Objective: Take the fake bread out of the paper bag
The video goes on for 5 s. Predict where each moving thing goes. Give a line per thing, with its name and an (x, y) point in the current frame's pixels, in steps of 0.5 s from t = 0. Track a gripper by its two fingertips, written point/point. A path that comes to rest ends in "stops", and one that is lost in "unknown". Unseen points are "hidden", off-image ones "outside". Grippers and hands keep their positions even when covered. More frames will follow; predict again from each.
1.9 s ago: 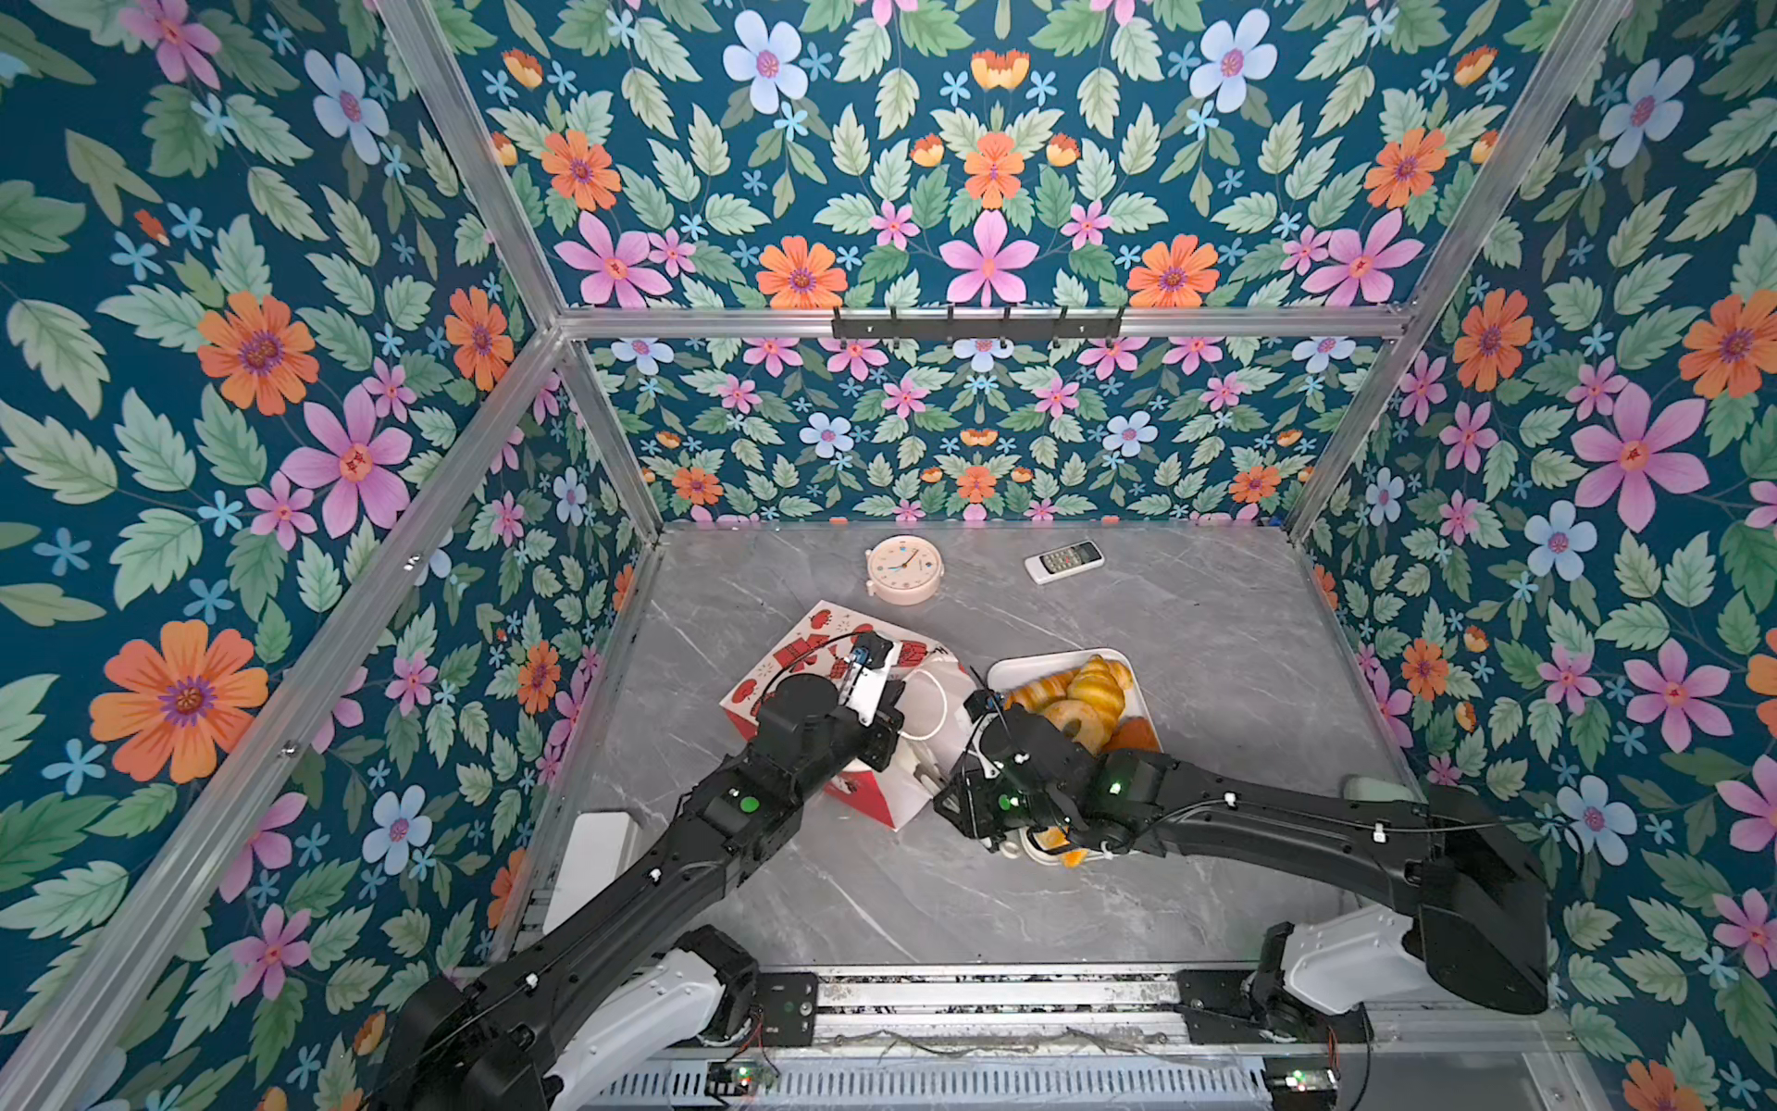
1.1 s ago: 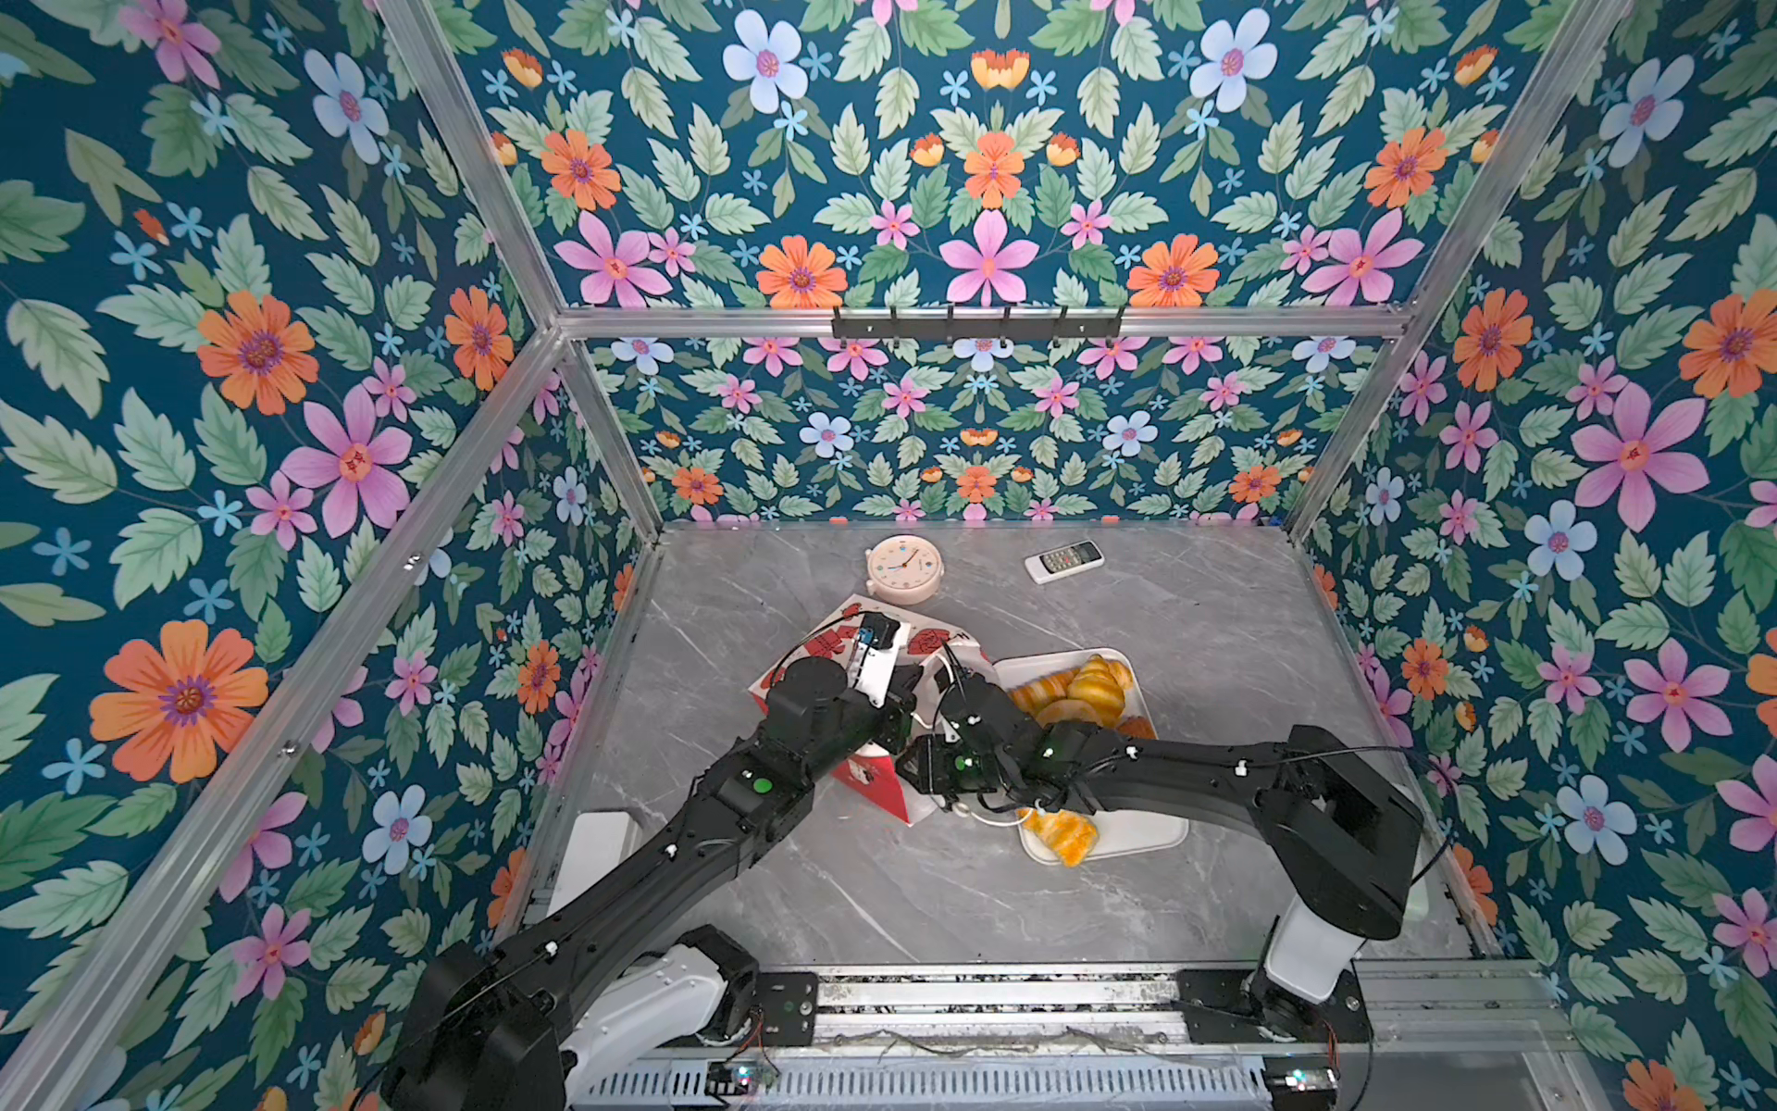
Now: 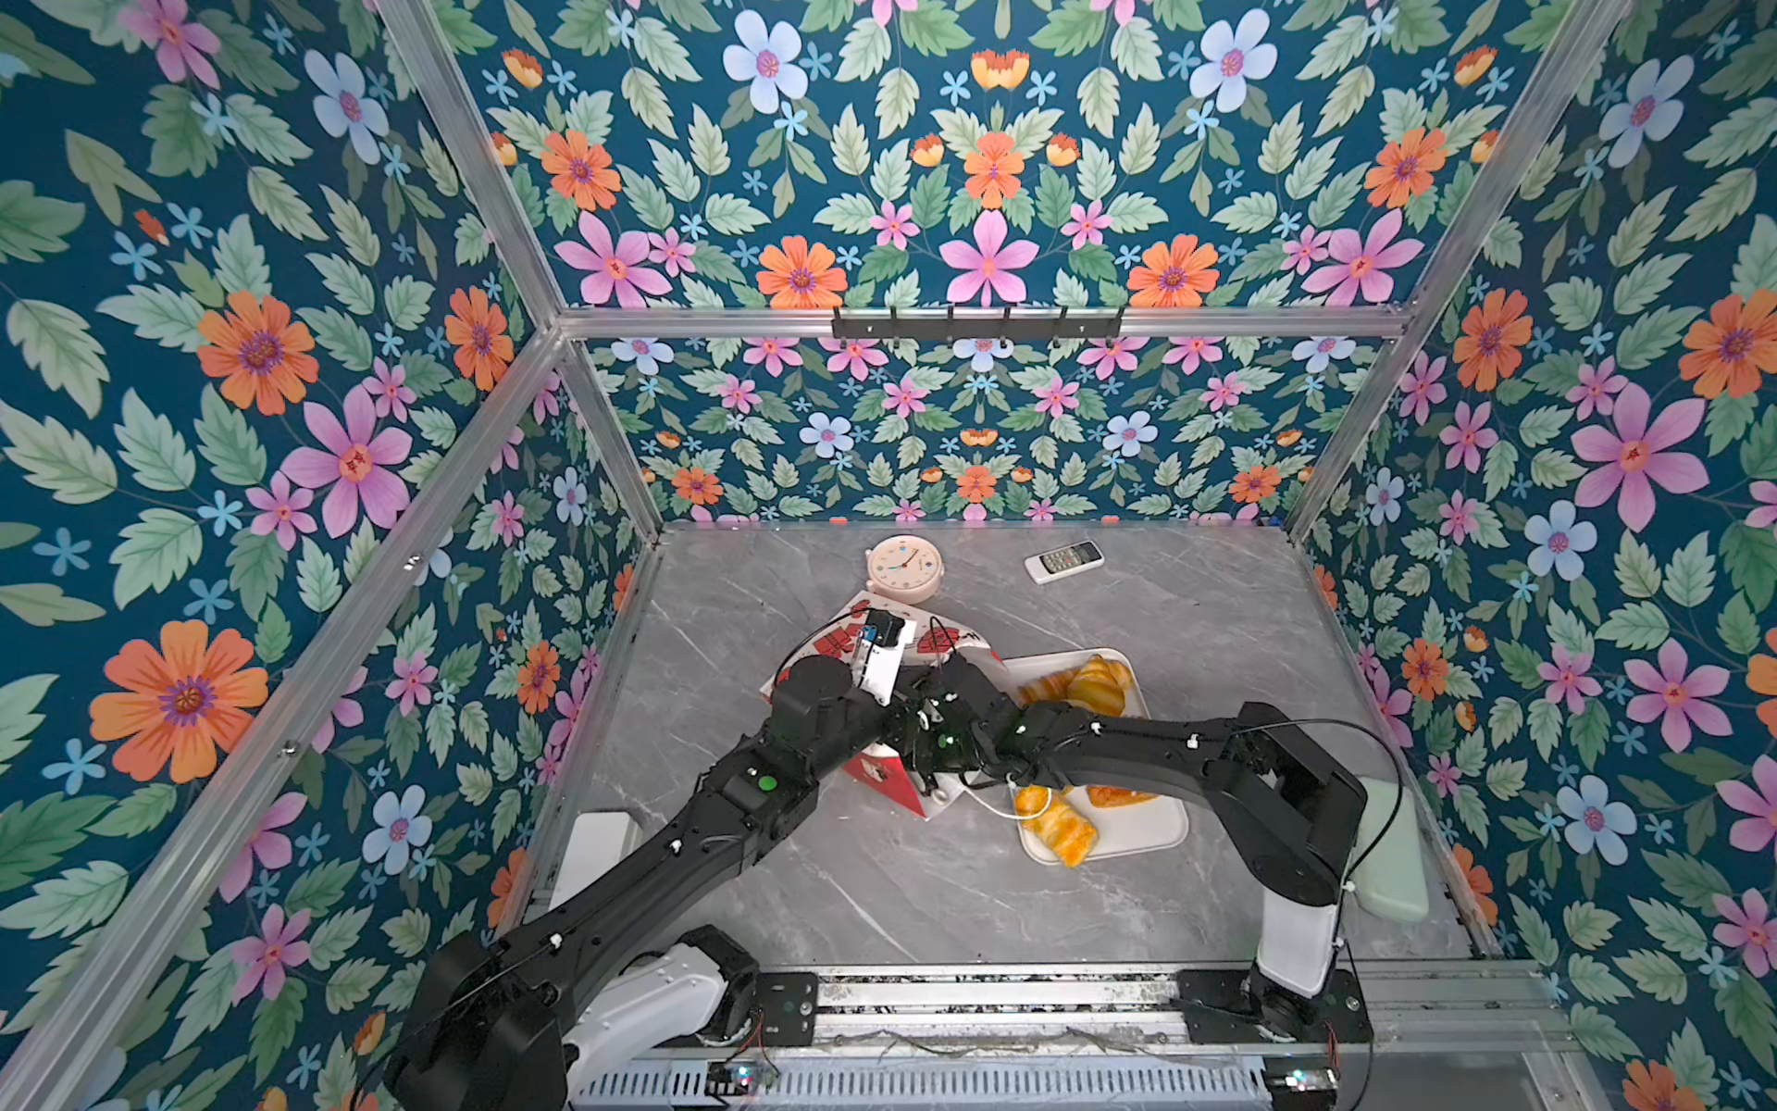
red and white paper bag: (877, 705) (880, 708) (875, 709) (864, 702) (850, 696) (832, 694) (829, 693) (833, 690) (836, 688) (860, 702) (906, 738)
yellow striped fake bread: hidden hidden hidden hidden (967, 699) (1080, 725) (1145, 763) (1142, 781) (1138, 800) stops
metal tongs with white tips: (886, 725) (891, 725) (923, 740) (962, 752) (1038, 777) (1147, 810) (1201, 841) (1197, 848) (1193, 854) (1197, 842) (1206, 801)
left gripper: (916, 678)/(925, 686) (916, 678)/(925, 686) (915, 683)/(923, 691) (905, 678)/(913, 687) (890, 669)/(898, 677) (873, 668)/(881, 676) (867, 668)/(875, 677) (869, 665)/(877, 674) (871, 663)/(879, 671) (880, 670)/(888, 679) (898, 691)/(907, 699)
right gripper: (880, 739)/(900, 719) (891, 739)/(908, 722) (927, 760)/(944, 743) (959, 772)/(979, 753) (1031, 796)/(1054, 779) (1139, 828)/(1161, 809) (1191, 855)/(1214, 838) (1185, 860)/(1208, 842) (1178, 866)/(1203, 847) (1176, 853)/(1204, 836) (1179, 813)/(1212, 802)

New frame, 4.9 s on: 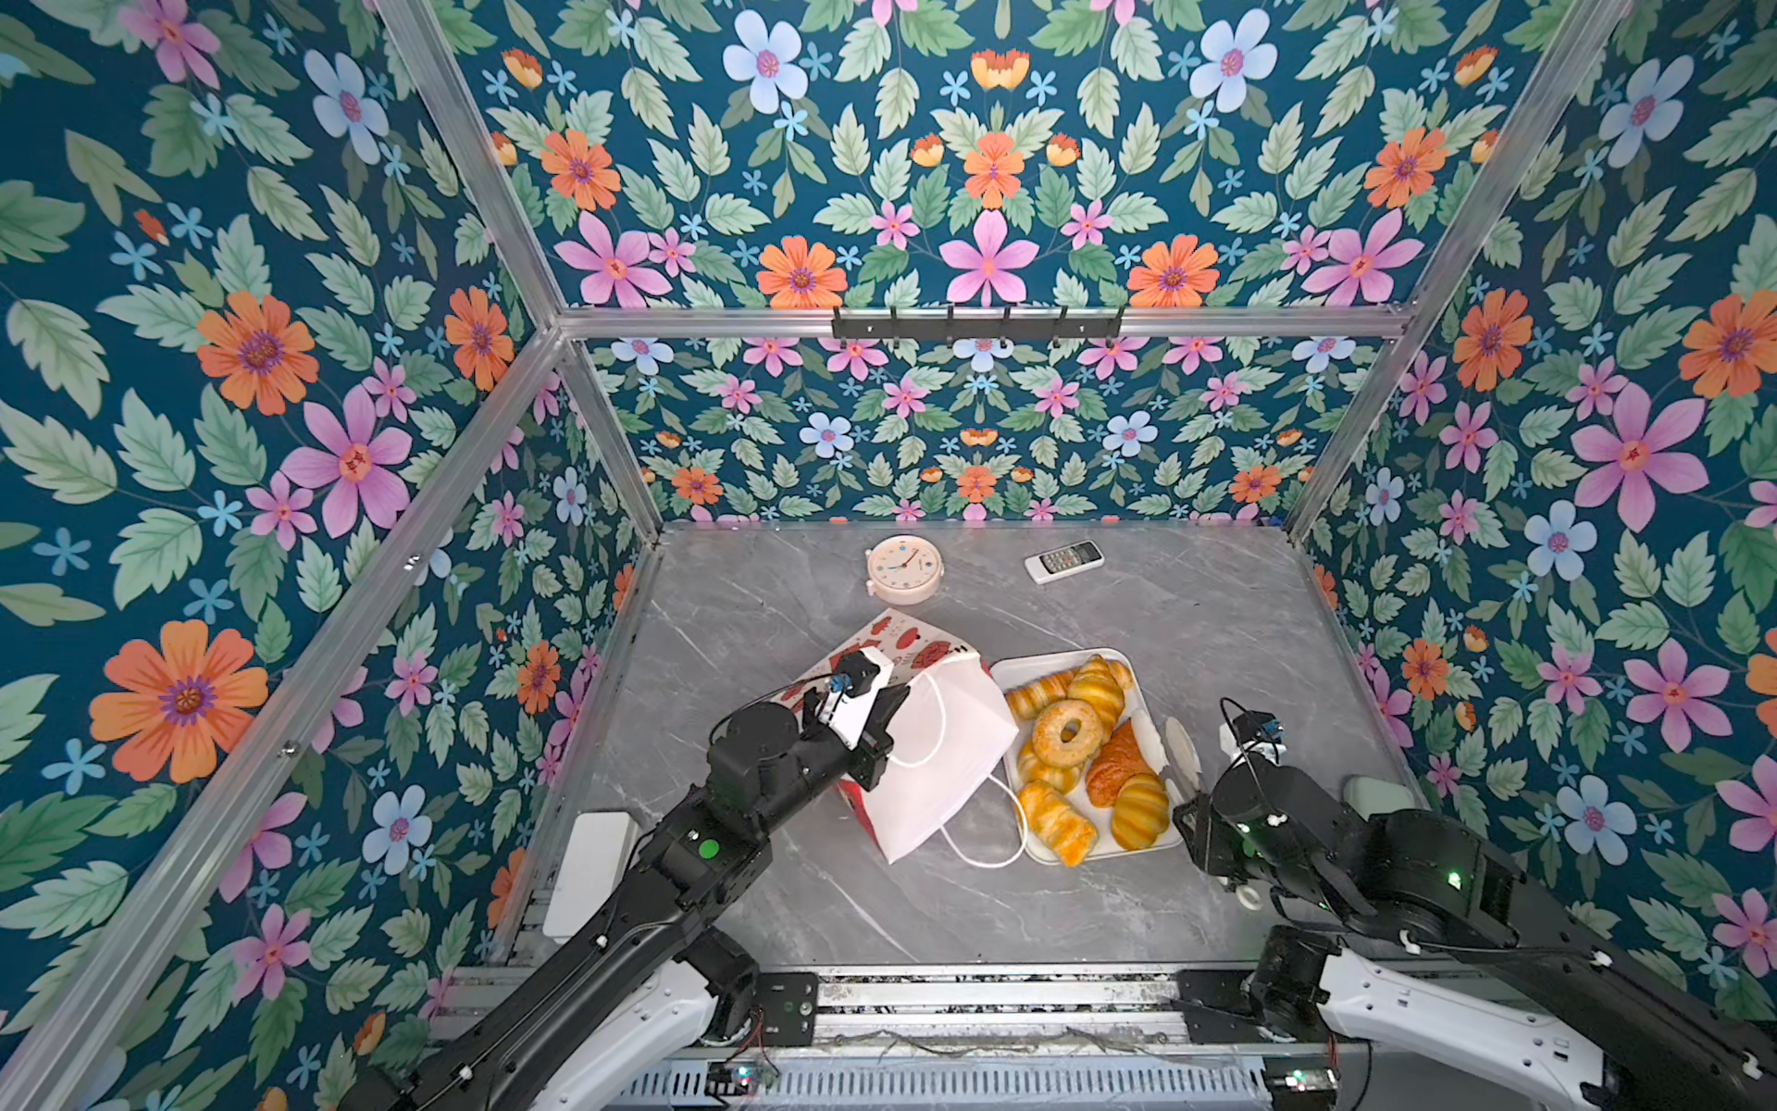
red and white paper bag: (902, 733) (919, 759) (935, 701) (928, 639) (926, 636) (936, 624) (943, 618) (934, 630) (915, 631) (899, 633) (897, 633)
metal tongs with white tips: (1208, 808) (1201, 771) (1195, 723) stops
left gripper: (897, 689)/(905, 697) (904, 698)/(912, 706) (902, 639)/(910, 647) (886, 588)/(895, 596) (875, 584)/(884, 592) (878, 573)/(886, 580) (880, 564)/(888, 570) (878, 566)/(887, 572) (854, 565)/(865, 573) (844, 582)/(856, 587) (844, 605)/(858, 611)
right gripper: (1180, 819)/(1213, 808) (1173, 787)/(1209, 778) (1175, 731)/(1206, 726) (1176, 709)/(1209, 710) (1171, 711)/(1214, 714) (1170, 713)/(1215, 717) (1169, 714)/(1216, 719) stops

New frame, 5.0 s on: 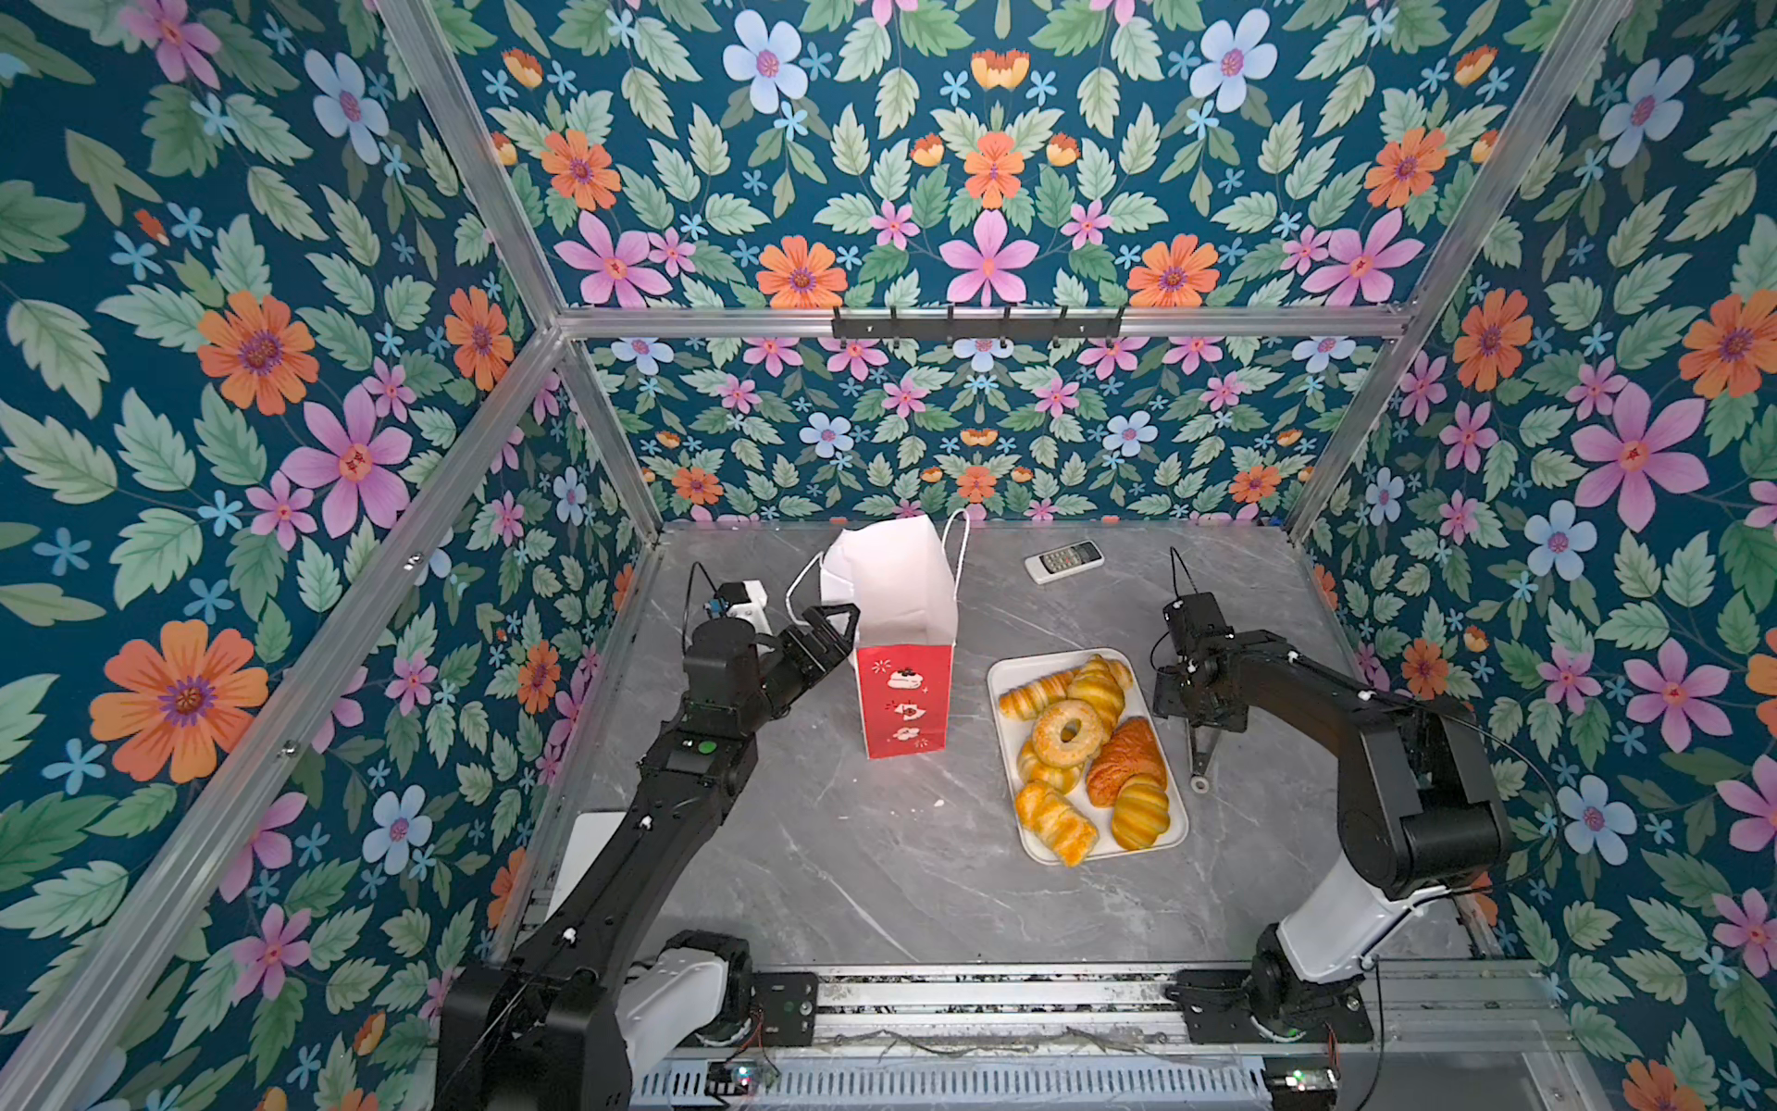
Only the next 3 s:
left gripper: (844, 605)/(858, 611) (836, 594)/(852, 594) (675, 617)/(758, 594) (667, 707)/(756, 680) (680, 700)/(764, 679) (681, 683)/(761, 664) (683, 681)/(763, 661)
right gripper: (1155, 711)/(1216, 719) (1158, 714)/(1216, 722) (1166, 689)/(1225, 700) (1181, 686)/(1247, 695) (1182, 695)/(1251, 699) (1189, 699)/(1261, 702) (1193, 690)/(1265, 693)

